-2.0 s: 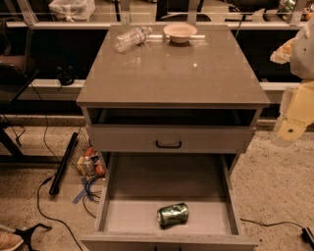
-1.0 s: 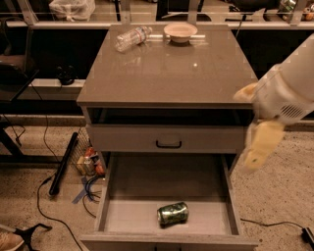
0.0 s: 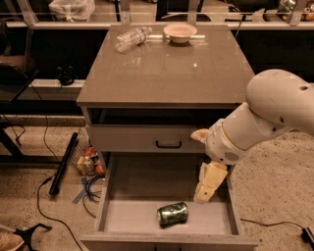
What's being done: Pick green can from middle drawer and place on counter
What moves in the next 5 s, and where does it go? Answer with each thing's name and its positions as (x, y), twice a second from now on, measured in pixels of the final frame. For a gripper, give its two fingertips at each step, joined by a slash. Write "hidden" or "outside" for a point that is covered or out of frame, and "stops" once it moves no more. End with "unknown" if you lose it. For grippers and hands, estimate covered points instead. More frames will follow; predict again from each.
green can: (173, 214) (173, 214) (173, 214) (173, 214) (173, 214) (173, 214) (173, 214) (173, 214) (171, 206) (174, 205) (185, 204)
robot gripper: (197, 201)/(191, 135) (199, 211)/(193, 150) (199, 222)/(193, 167) (196, 225)/(190, 173) (193, 226)/(186, 175) (189, 225)/(182, 175) (185, 224)/(178, 176) (178, 224)/(170, 181) (170, 218)/(166, 192) (173, 216)/(168, 194) (184, 216)/(180, 194)

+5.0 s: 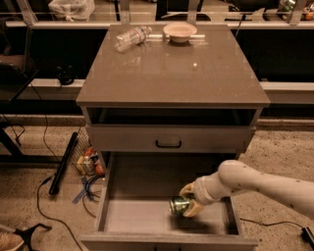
green can: (185, 204) (203, 199) (209, 193) (234, 170) (258, 146) (268, 133) (269, 126) (271, 100) (270, 76) (255, 75) (240, 73)
robot gripper: (184, 216)/(180, 194) (204, 211)/(199, 188) (210, 205)/(205, 182) (235, 184)/(230, 159) (257, 160)/(252, 134) (266, 148)/(261, 120) (268, 142)/(263, 114) (268, 116)/(267, 87) (267, 92)/(271, 63) (250, 88)/(255, 62) (234, 84)/(240, 61)

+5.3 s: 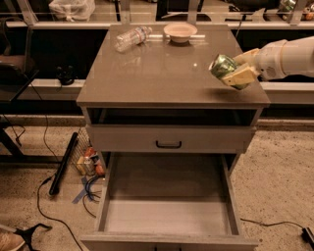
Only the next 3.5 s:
green can: (230, 72) (226, 71) (222, 70) (218, 69) (216, 67) (214, 65) (211, 66) (208, 68)
robot gripper: (223, 81)/(230, 61) (219, 80)/(226, 60) (215, 79)/(223, 59) (212, 78)/(220, 59) (209, 77)/(218, 58) (207, 75)/(217, 55) (206, 79)/(222, 49) (205, 85)/(228, 44)

